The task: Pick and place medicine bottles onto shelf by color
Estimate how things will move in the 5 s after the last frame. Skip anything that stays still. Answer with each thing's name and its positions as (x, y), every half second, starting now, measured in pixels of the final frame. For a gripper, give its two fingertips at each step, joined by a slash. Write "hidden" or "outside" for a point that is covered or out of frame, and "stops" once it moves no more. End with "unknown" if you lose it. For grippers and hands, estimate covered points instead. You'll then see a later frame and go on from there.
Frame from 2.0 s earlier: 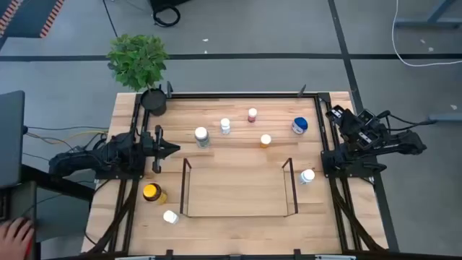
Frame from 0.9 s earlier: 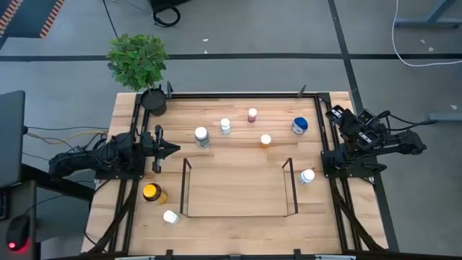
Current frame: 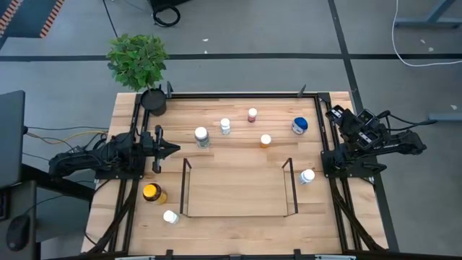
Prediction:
robot's left gripper: (180, 147)/(180, 149) (177, 142)/(177, 144) (175, 124)/(175, 126) (195, 99)/(195, 100) (198, 86)/(198, 87) (199, 100)/(199, 103) (199, 105)/(199, 108) (195, 102)/(196, 105) (196, 106)/(199, 110) stops
robot's right gripper: (345, 109)/(345, 109) (345, 109)/(345, 109) (345, 109)/(345, 109) (302, 107)/(302, 107) (269, 93)/(269, 93) (257, 121)/(257, 121) (260, 119)/(260, 119) (257, 120)/(257, 120) (257, 127)/(264, 122) (257, 143)/(268, 136) (261, 143)/(271, 136)

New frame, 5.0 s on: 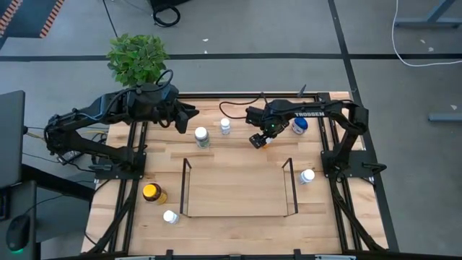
robot's right gripper: (261, 143)/(271, 136) (260, 141)/(270, 133) (260, 141)/(270, 134) (263, 145)/(272, 138) (260, 144)/(270, 138) (261, 142)/(269, 137) (263, 152)/(270, 146) (259, 163)/(264, 154) (269, 194)/(273, 184) (272, 213)/(275, 201) (274, 209)/(277, 198)

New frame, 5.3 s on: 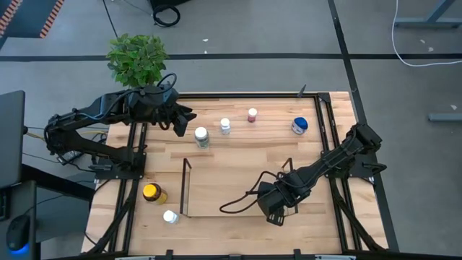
pink bottle with white cap: (252, 116) (252, 116) (252, 116) (252, 116) (252, 116) (252, 116) (252, 116) (248, 120) (243, 125) (238, 131) (239, 134)
robot's right gripper: (272, 209)/(275, 198) (273, 210)/(275, 198) (274, 211)/(276, 200) (273, 213)/(277, 199) (268, 208)/(272, 193) (246, 161)/(253, 148) (248, 112)/(259, 106) (249, 119)/(260, 114) (246, 118)/(256, 113) (242, 120)/(253, 116) (228, 130)/(237, 124)

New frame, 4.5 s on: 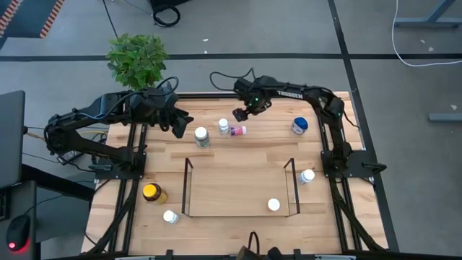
pink bottle with white cap: (238, 131) (239, 134) (239, 135) (236, 135) (232, 140) (231, 143) (231, 140) (230, 134) (229, 128) (230, 129) (226, 131)
robot's left gripper: (189, 114)/(194, 119) (189, 114)/(194, 119) (189, 114)/(194, 118) (190, 120)/(195, 125) (190, 121)/(195, 126) (191, 126)/(195, 130) (191, 126)/(195, 130) (179, 113)/(183, 119) (200, 108)/(203, 116) (219, 121)/(221, 138) (221, 122)/(225, 141)
robot's right gripper: (242, 120)/(253, 116) (228, 130)/(237, 124) (238, 140)/(244, 130) (238, 140)/(242, 130) (235, 143)/(237, 135) (234, 148)/(236, 140) (239, 145)/(240, 138) (237, 135)/(239, 128) (231, 132)/(232, 124) (232, 136)/(233, 128) (229, 139)/(230, 130)

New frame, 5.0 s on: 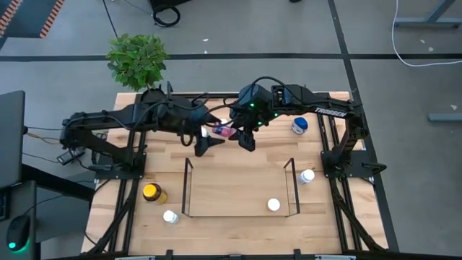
pink bottle with white cap: (226, 131) (227, 131) (227, 131) (227, 131) (227, 110) (225, 97) (226, 97) (226, 97) (225, 97) (232, 108) (247, 136)
robot's left gripper: (221, 122)/(225, 141) (222, 123)/(226, 140) (223, 127)/(225, 136) (222, 127)/(225, 135) (221, 104)/(223, 111) (221, 93)/(222, 99) (221, 94)/(222, 100) (221, 94)/(222, 100) (221, 94)/(222, 101) (205, 90)/(207, 99) (190, 87)/(192, 95)
robot's right gripper: (229, 139)/(230, 130) (230, 140)/(231, 131) (230, 140)/(231, 131) (230, 136)/(232, 125) (233, 116)/(236, 104) (233, 99)/(236, 88) (232, 100)/(235, 91) (231, 101)/(233, 92) (232, 100)/(233, 93) (236, 111)/(238, 103) (254, 143)/(256, 134)

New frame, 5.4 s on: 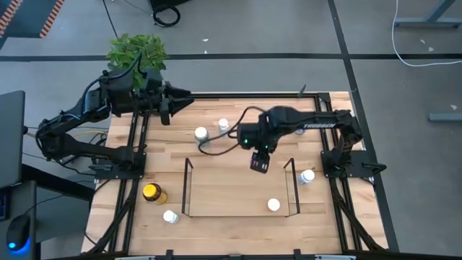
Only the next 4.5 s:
pink bottle with white cap: (258, 158) hidden hidden hidden hidden hidden (274, 177) stops
robot's left gripper: (191, 93)/(194, 100) (190, 93)/(193, 100) (190, 94)/(193, 101) (190, 94)/(193, 101) (190, 94)/(193, 101) (190, 101)/(194, 107) (193, 121)/(198, 132) (194, 124)/(202, 137) (200, 126)/(209, 138) (198, 128)/(206, 138)
robot's right gripper: (258, 160)/(261, 152) (278, 179)/(279, 170) (274, 182)/(275, 173) (274, 182)/(276, 172) (274, 183)/(277, 170) (269, 159)/(276, 148) (261, 141)/(269, 132) stops

